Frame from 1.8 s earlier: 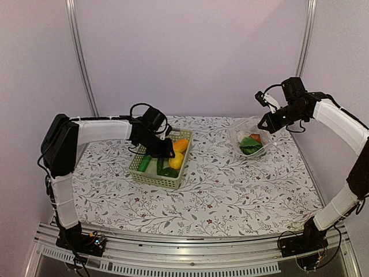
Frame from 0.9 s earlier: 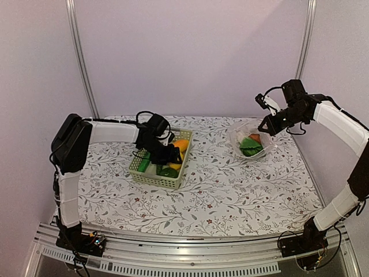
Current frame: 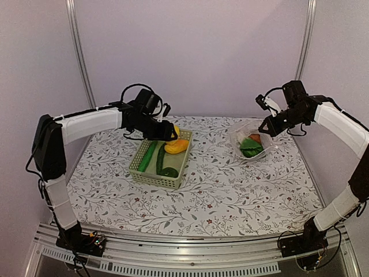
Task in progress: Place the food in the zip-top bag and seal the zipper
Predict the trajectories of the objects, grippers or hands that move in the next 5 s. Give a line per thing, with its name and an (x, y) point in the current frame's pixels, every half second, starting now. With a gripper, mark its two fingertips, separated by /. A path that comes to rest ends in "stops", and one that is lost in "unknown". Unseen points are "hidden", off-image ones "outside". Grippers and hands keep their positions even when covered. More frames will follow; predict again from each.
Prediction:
yellow lemon: (172, 134) (214, 120) (244, 128) (242, 140) (246, 143) (248, 144) (248, 143) (248, 144) (248, 144) (247, 144) (244, 146)
round green lime: (169, 173) (169, 173) (169, 173) (169, 173) (169, 173) (169, 173) (169, 173) (169, 173) (169, 173) (170, 161) (201, 136)
green leafy vegetable: (250, 147) (250, 147) (249, 150) (249, 152) (249, 153) (248, 153) (252, 156) (253, 158) (254, 159) (254, 160) (252, 162)
reddish-brown potato: (255, 139) (254, 140) hidden (264, 155) (267, 161) (267, 164) stops
robot's left gripper: (166, 139)/(177, 138) (208, 124)/(218, 127) (244, 128)/(253, 133) (234, 129)/(247, 137) (229, 117)/(249, 130) (200, 99)/(225, 111) (166, 137)/(186, 143) (161, 163)/(178, 167) (163, 172)/(178, 175) (164, 162)/(174, 165) (189, 122)/(199, 124)
robot's right gripper: (260, 130)/(260, 130) (259, 130)/(259, 130) (256, 129)/(256, 129) (256, 127)/(256, 127) (256, 123)/(256, 123) (257, 123)/(257, 123) (261, 128)/(261, 128) (261, 130)/(262, 130) (262, 131)/(262, 131) (262, 131)/(262, 131) (259, 134)/(259, 134)

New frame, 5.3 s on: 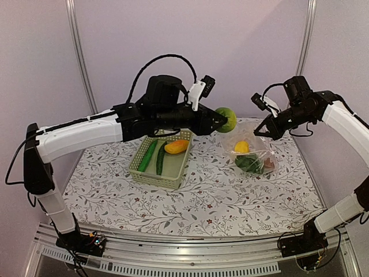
yellow lemon: (242, 148) (243, 145) (244, 143) (244, 141) (241, 140) (234, 145) (233, 150) stops
round green lime: (225, 119) (231, 139) (237, 155) (244, 149) (246, 146) (242, 157) (244, 160) stops
orange-yellow mango: (177, 146) (177, 146) (177, 146) (177, 146) (177, 146) (177, 146) (177, 146) (177, 146) (179, 147) (179, 142) (183, 123)
clear zip-top bag: (249, 148) (249, 149) (248, 150) (252, 142) (251, 139) (243, 146) (244, 151) stops
green leafy vegetable: (250, 163) (246, 162) (243, 161) (249, 153) (251, 149) (246, 160) (248, 164) stops
reddish-brown potato: (268, 165) (263, 169) (261, 172) (263, 168) (263, 162) (262, 156) hidden hidden hidden hidden hidden
robot's left gripper: (216, 116)/(225, 120) (233, 125)/(241, 131) (230, 116)/(249, 126) (207, 88)/(228, 99) (164, 127)/(183, 132) (159, 140)/(173, 145) (164, 139)/(173, 145) (167, 145)/(174, 151) (172, 146)/(177, 152) (170, 148)/(175, 152) (172, 126)/(179, 130)
robot's right gripper: (255, 134)/(255, 134) (253, 132)/(253, 132) (252, 130)/(253, 129) (255, 128)/(255, 128) (266, 106)/(266, 106) (248, 133)/(248, 132) (251, 138)/(251, 138) stops

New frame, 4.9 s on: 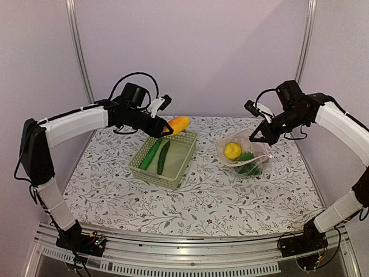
yellow lemon: (233, 151) (232, 150) (232, 148) (232, 149) (232, 151) (232, 150) (244, 137) (242, 146) (241, 147) stops
round green lime: (244, 160) (243, 160) (241, 160) (238, 161) (236, 163) (242, 156) (252, 147) (250, 157) (249, 158) stops
orange-yellow mango: (175, 126) (206, 121) (235, 133) (235, 142) (237, 149) (242, 144) (253, 136) (249, 144) (248, 146) stops
clear zip-top bag: (244, 152) (244, 150) (244, 148) (244, 149) (244, 150) (248, 142) (256, 133) (252, 143) (251, 145) (250, 147) (249, 148)
green leafy vegetable: (248, 164) (247, 164) (246, 162) (244, 163) (242, 165) (247, 158) (257, 149) (254, 159) (254, 161) stops
reddish-brown potato: hidden hidden (262, 160) (260, 162) (260, 164) (261, 165) (271, 154) (269, 156) stops
robot's left gripper: (166, 129)/(172, 133) (195, 121)/(201, 124) (225, 144)/(231, 147) (226, 146)/(234, 146) (227, 143)/(236, 141) (226, 119)/(244, 116) (183, 106)/(203, 109) (162, 145)/(177, 148) (161, 143)/(171, 144) (164, 141)/(172, 142) (167, 146)/(170, 146)
robot's right gripper: (251, 140)/(251, 139) (249, 136)/(249, 135) (251, 131)/(251, 131) (248, 132)/(248, 132) (246, 133)/(246, 133) (255, 123)/(255, 123) (265, 111)/(265, 111) (259, 127)/(260, 127) (257, 130)/(258, 130) (255, 133)/(256, 133) (254, 134)/(254, 134)

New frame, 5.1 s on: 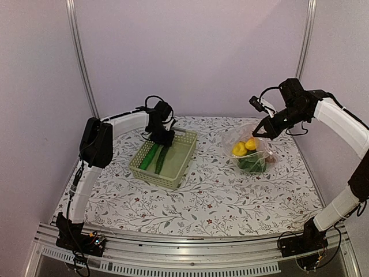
yellow lemon: (239, 149) (234, 156) (228, 161) (224, 167) (221, 171) (220, 171) (221, 163) (224, 157) (236, 144) (261, 127) (249, 146)
round green lime: (248, 160) (244, 166) (239, 173) (237, 177) (236, 178) (238, 173) (240, 163) (242, 157) (251, 145) (267, 137) (255, 157)
orange-yellow mango: (246, 147) (242, 153) (236, 159) (231, 164) (229, 165) (228, 164) (229, 155) (231, 151) (242, 139) (268, 124) (261, 144)
dark green cucumber: (161, 158) (164, 116) (205, 107) (235, 116) (243, 135) (242, 154) (238, 155) (242, 149) (251, 140) (267, 131) (256, 150)
clear zip-top bag: (249, 148) (244, 156) (241, 158) (239, 161) (238, 162) (239, 158) (239, 149) (243, 144) (252, 135) (270, 128) (262, 148)
green leafy vegetable: (252, 163) (249, 170) (245, 175) (243, 178) (243, 179) (245, 175) (247, 166) (249, 158) (257, 147) (272, 140) (261, 160)
reddish-brown potato: (269, 158) (266, 164) (261, 170) (257, 173) hidden hidden hidden hidden (261, 159) (289, 133) (281, 160)
robot's left gripper: (168, 145)/(170, 146) (171, 101)/(174, 101) (212, 77)/(214, 79) (244, 92)/(246, 96) (248, 116)/(250, 120) (239, 118)/(256, 135) (208, 75)/(233, 91) (206, 128)/(218, 130) (178, 126)/(191, 126) (156, 149)/(167, 149) (154, 148)/(165, 150)
robot's right gripper: (253, 135)/(254, 135) (249, 142)/(249, 142) (247, 139)/(248, 139) (247, 140)/(247, 140) (247, 135)/(247, 135) (247, 132)/(247, 132) (247, 124)/(248, 124) (247, 123)/(247, 123) (268, 106)/(268, 106) (260, 126)/(260, 126) (260, 130)/(260, 130)

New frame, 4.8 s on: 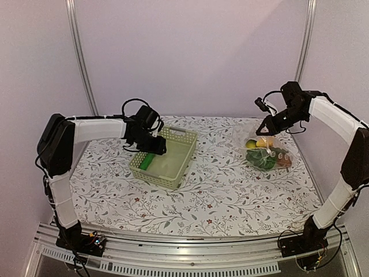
yellow lemon: (250, 145) (248, 150) (248, 151) (248, 152) (248, 153) (248, 153) (249, 154) (248, 155) (238, 162) (225, 170) (222, 175)
round green lime: (255, 156) (254, 160) (255, 162) (255, 162) (255, 163) (256, 164) (256, 164) (255, 165) (246, 173) (237, 179) (239, 181)
orange-yellow mango: (262, 143) (259, 146) (259, 148) (259, 148) (259, 149) (259, 149) (259, 149) (258, 151) (249, 157) (237, 163) (234, 167)
dark green cucumber: (257, 149) (255, 152) (255, 154) (255, 155) (255, 156) (256, 156) (256, 156) (255, 158) (245, 165) (236, 170) (238, 171)
bright green cucumber: (150, 155) (150, 155) (150, 155) (150, 155) (150, 155) (150, 156) (153, 157) (159, 151) (173, 121) (210, 104) (237, 118)
clear zip-top bag: (262, 147) (260, 150) (260, 151) (260, 152) (261, 153) (261, 153) (261, 153) (260, 154) (251, 161) (239, 163) (239, 166)
green leafy vegetable: (261, 159) (260, 162) (261, 164) (261, 165) (261, 166) (262, 166) (262, 166) (261, 167) (252, 175) (244, 180) (245, 183)
reddish-brown potato: (283, 160) (280, 160) (280, 160) (280, 159) (280, 159) (281, 159) (281, 159) (280, 160) (273, 168) (261, 178) hidden
robot's left gripper: (155, 150)/(165, 152) (154, 145)/(165, 147) (156, 141)/(167, 144) (159, 143)/(167, 145) (161, 136)/(173, 139) (154, 146)/(166, 149) (161, 148)/(167, 150) (166, 140)/(169, 140) (177, 102)/(181, 103) (216, 79)/(218, 82) (241, 97)/(242, 101)
robot's right gripper: (257, 134)/(258, 134) (260, 135)/(260, 135) (260, 137)/(260, 137) (260, 138)/(260, 138) (260, 139)/(260, 139) (260, 140)/(260, 140) (260, 141)/(261, 141) (261, 140)/(261, 140) (254, 147)/(254, 147) (247, 143)/(247, 143) (246, 144)/(246, 144)

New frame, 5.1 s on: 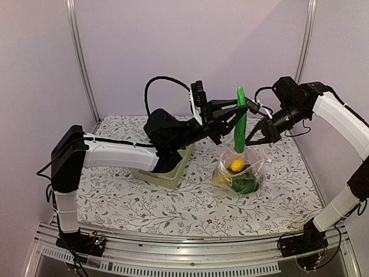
bright green cucumber: (240, 120) (243, 115) (248, 127) (247, 142) (244, 154) (238, 161) (233, 168) (231, 170) (232, 171) (233, 168) (239, 157)
robot's left gripper: (245, 103)/(246, 107) (245, 100)/(247, 105) (252, 113)/(255, 119) (253, 140)/(255, 144) (247, 132)/(250, 135) (238, 135)/(248, 146) (239, 114)/(247, 122) (225, 132)/(237, 143) (222, 160)/(231, 169) (223, 163)/(223, 163) (234, 143)/(234, 143)

